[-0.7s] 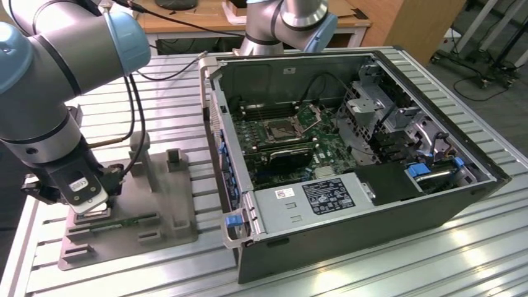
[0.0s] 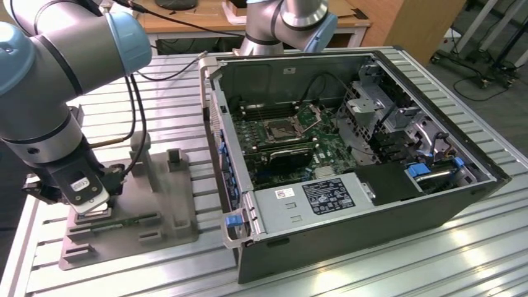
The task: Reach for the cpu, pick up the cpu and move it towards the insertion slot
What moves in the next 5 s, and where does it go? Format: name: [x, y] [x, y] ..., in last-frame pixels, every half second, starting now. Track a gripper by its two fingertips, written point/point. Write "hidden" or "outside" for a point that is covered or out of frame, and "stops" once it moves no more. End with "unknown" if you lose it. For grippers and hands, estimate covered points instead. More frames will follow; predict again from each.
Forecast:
silver CPU chip: [93, 209] [93, 209] [93, 208] [92, 205] [91, 203] [90, 201] [89, 199] [88, 198] stops
gripper: [109, 202]/[82, 206] [110, 202]/[82, 206] [109, 202]/[82, 206] [108, 200]/[80, 204] [108, 200]/[80, 204] [107, 198]/[79, 202] [106, 197]/[78, 201] stops

